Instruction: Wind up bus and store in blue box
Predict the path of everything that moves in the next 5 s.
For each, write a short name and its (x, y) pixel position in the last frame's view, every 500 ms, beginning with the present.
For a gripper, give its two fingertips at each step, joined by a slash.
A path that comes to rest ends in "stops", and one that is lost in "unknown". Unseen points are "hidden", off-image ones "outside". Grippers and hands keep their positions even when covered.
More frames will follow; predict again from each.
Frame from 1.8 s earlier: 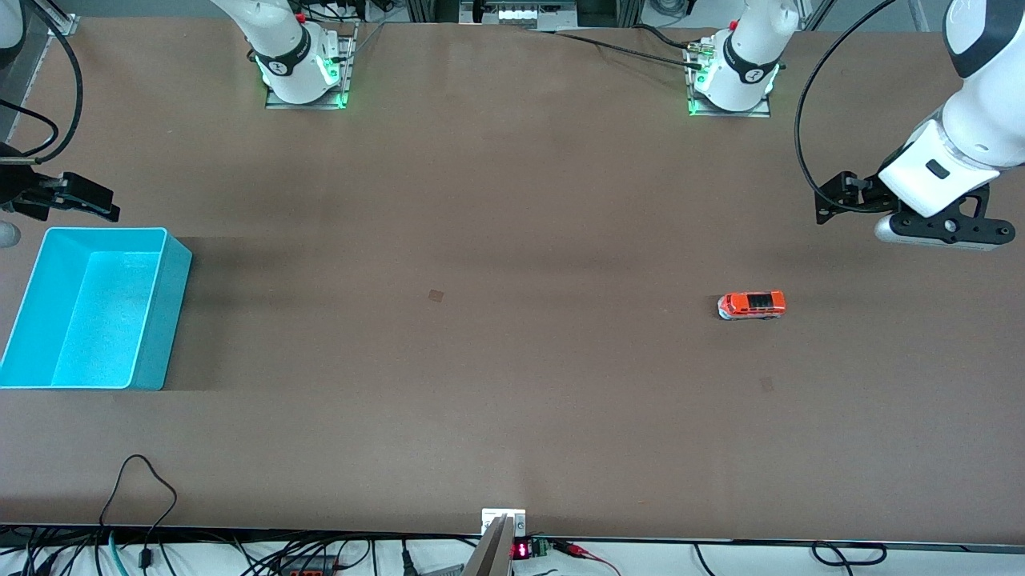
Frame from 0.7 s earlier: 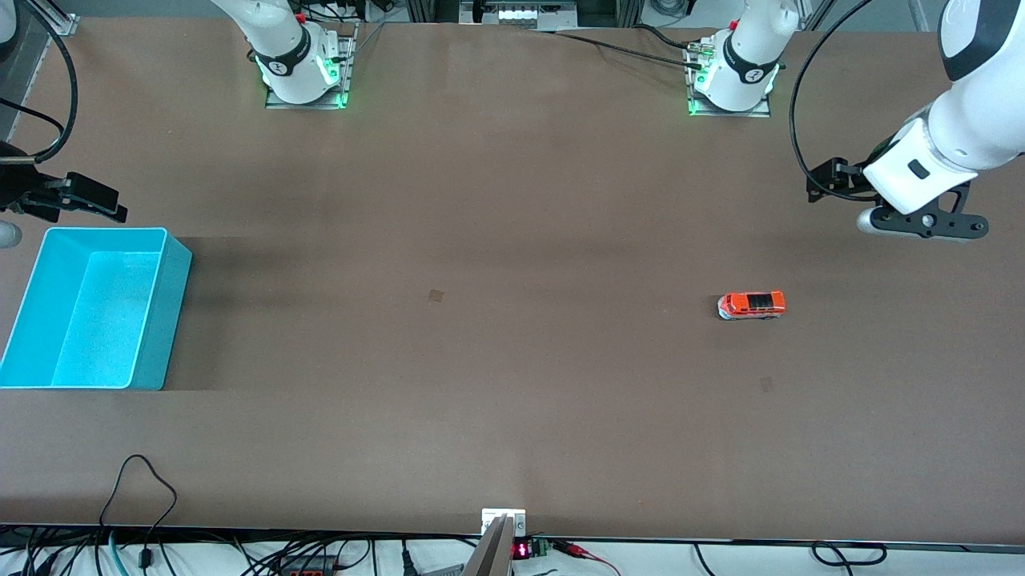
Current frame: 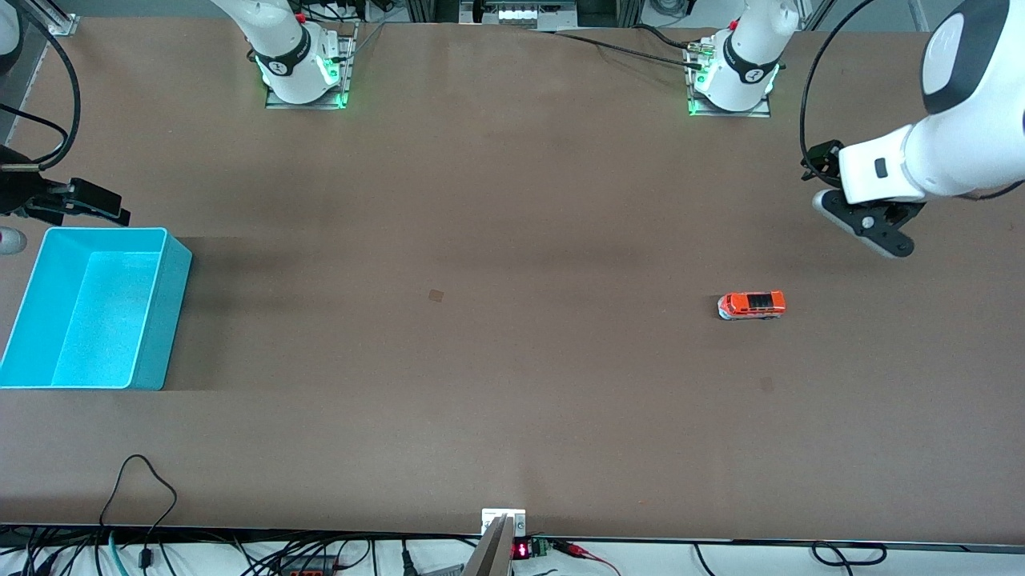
orange toy bus: (751, 304) (751, 304) (751, 304) (751, 304) (751, 304) (751, 304) (751, 304) (776, 306) (821, 308) (833, 309) (831, 309)
robot's left gripper: (808, 176)/(856, 208) (782, 244)/(810, 288) (776, 286)/(789, 331) (760, 291)/(770, 332) (755, 285)/(763, 325) (752, 295)/(755, 316) (752, 294)/(755, 316) (773, 294)/(776, 316) (830, 296)/(833, 318) (839, 296)/(843, 318) (837, 294)/(841, 320)

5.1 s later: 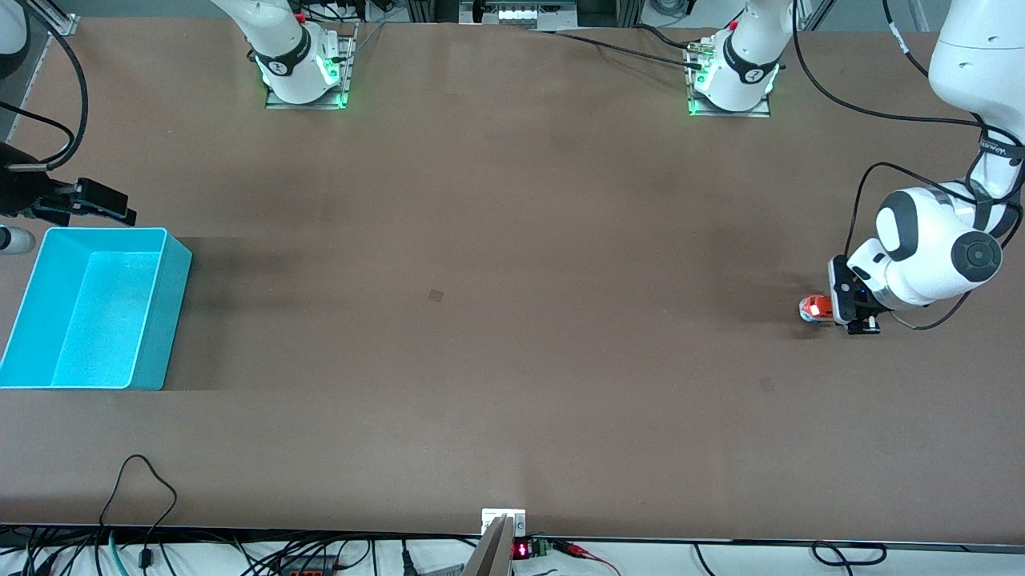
orange toy bus: (831, 309) (753, 308) (633, 307) (459, 307) (300, 307) (210, 307) stops
robot's left gripper: (836, 293)/(840, 322) (840, 279)/(845, 321) (858, 254)/(869, 298) (899, 221)/(922, 267) (911, 197)/(949, 237) (883, 197)/(936, 225) (862, 219)/(923, 222) (864, 235)/(927, 238) (855, 235)/(920, 240) (844, 219)/(910, 225) (843, 219)/(908, 225)
robot's right gripper: (70, 220)/(131, 220) (70, 220)/(131, 220) (70, 220)/(131, 220) (70, 220)/(131, 220) (70, 220)/(131, 220) (69, 220)/(130, 220) (81, 230)/(139, 230) (121, 270)/(175, 269) (148, 300)/(192, 276) (176, 317)/(196, 275) (194, 324)/(205, 282)

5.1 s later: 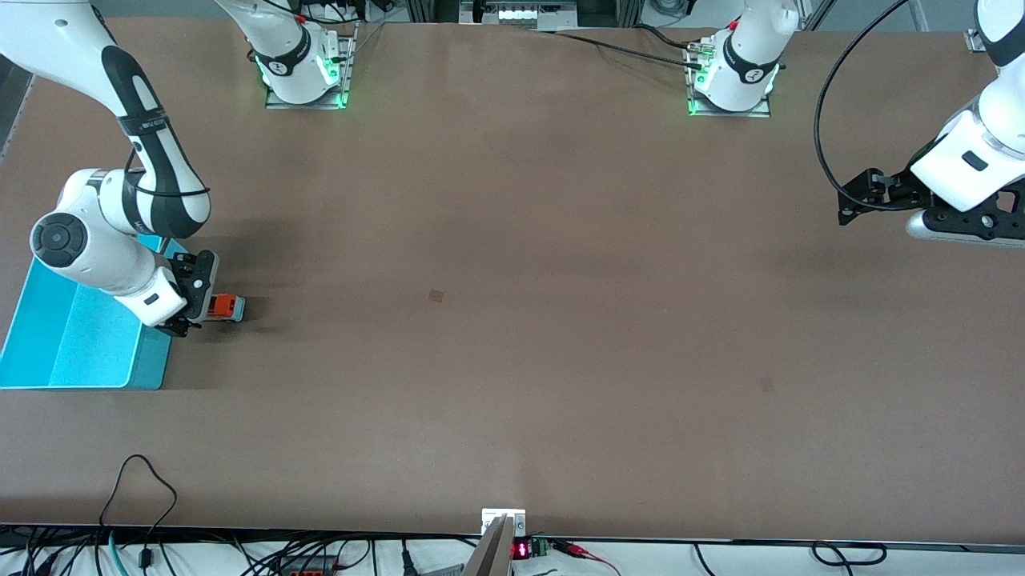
orange toy bus: (210, 307) (211, 307) (213, 306) (202, 304) (132, 290) (107, 282) (123, 283) stops
robot's left gripper: (843, 219)/(908, 225) (843, 219)/(908, 225) (834, 218)/(899, 225) (832, 218)/(897, 225) (831, 217)/(896, 225) (825, 216)/(890, 225) stops
robot's right gripper: (196, 325)/(207, 284) (214, 322)/(224, 283) (218, 321)/(225, 295) (198, 320)/(214, 299) (114, 312)/(142, 299) (115, 293)/(139, 290) (122, 296)/(145, 296) (116, 293)/(142, 293) (70, 309)/(116, 307) (16, 297)/(75, 285) (42, 234)/(109, 222)

